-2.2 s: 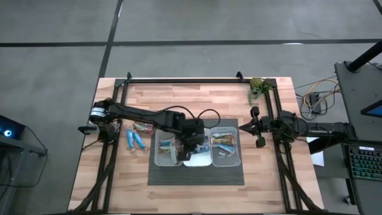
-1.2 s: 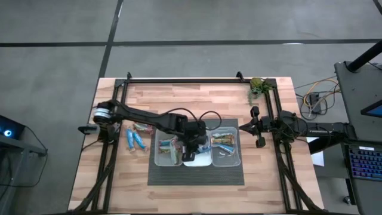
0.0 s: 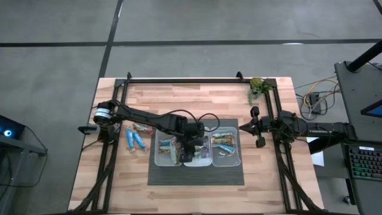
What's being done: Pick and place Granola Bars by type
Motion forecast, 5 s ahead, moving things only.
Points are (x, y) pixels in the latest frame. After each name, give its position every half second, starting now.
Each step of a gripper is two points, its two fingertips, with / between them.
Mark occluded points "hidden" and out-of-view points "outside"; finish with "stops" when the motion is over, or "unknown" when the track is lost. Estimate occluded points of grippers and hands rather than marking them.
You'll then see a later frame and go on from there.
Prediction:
robot's left gripper: (196, 151)/(195, 155) (195, 151)/(195, 155) (192, 147)/(192, 147) (174, 139)/(174, 139) (162, 124)/(162, 124) (156, 115)/(156, 115) (149, 114)/(149, 114) (143, 113)/(143, 113) (141, 113)/(141, 113) (140, 111)/(139, 116) (144, 112)/(143, 117)

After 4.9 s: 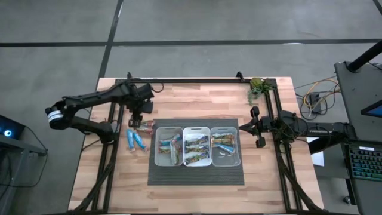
granola bar in pink-ended wrapper: (144, 122) (144, 122) (144, 122) (144, 123) (143, 123) (143, 123) (143, 123) (144, 122) (145, 120) (150, 111) (157, 114)
robot's left gripper: (144, 111)/(143, 117) (145, 114)/(144, 120) (144, 117)/(143, 122) (145, 118)/(143, 124) (145, 118)/(144, 123) (145, 119)/(144, 124) (144, 121)/(144, 123) (145, 120)/(145, 122) (146, 117)/(146, 119) (150, 111)/(150, 113) (157, 113)/(157, 115)

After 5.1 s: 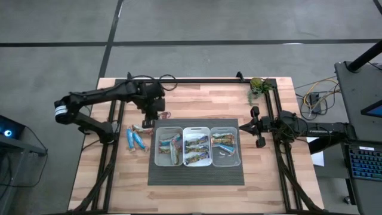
granola bar in pink-ended wrapper: (158, 115) (169, 125) (172, 131) (174, 137) (172, 137) stops
robot's left gripper: (158, 115)/(158, 117) (168, 123)/(168, 125) (172, 130)/(171, 133) (173, 135)/(172, 138) (170, 136)/(170, 139) (169, 138)/(169, 140) (168, 133)/(168, 135) (168, 133)/(168, 135) (168, 132)/(168, 136) (167, 133)/(167, 135) (161, 131)/(161, 131)

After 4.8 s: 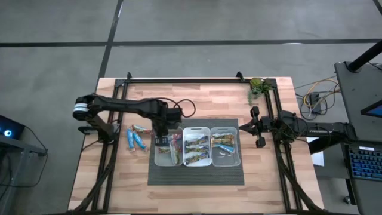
robot's left gripper: (166, 133)/(166, 133) (156, 127)/(156, 127) (145, 127)/(145, 127) (144, 120)/(144, 124) (145, 118)/(144, 125) (146, 121)/(145, 128) (147, 125)/(145, 132) (148, 126)/(147, 133) (148, 127)/(147, 134) stops

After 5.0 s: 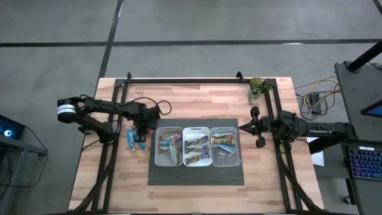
granola bar in pink-ended wrapper: (142, 130) (141, 129) (142, 122) (151, 118) (158, 124) (169, 129) (172, 137) (173, 144) (170, 147) stops
robot's left gripper: (148, 130)/(148, 132) (147, 129)/(147, 131) (147, 121)/(147, 123) (156, 116)/(156, 118) (160, 125)/(160, 127) (174, 128)/(174, 130) (177, 136)/(177, 138) (176, 145)/(176, 147) stops

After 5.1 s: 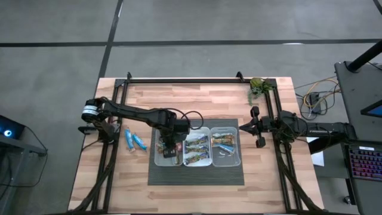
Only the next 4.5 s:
granola bar in pink-ended wrapper: (169, 147) (170, 158) stops
robot's left gripper: (173, 147)/(173, 149) (174, 146)/(174, 150) (174, 145)/(174, 151) (174, 148)/(174, 152) (172, 146)/(172, 146) (161, 138)/(161, 138) (149, 134)/(149, 134) (144, 131)/(144, 131) (136, 128)/(136, 128) (138, 133)/(138, 133)

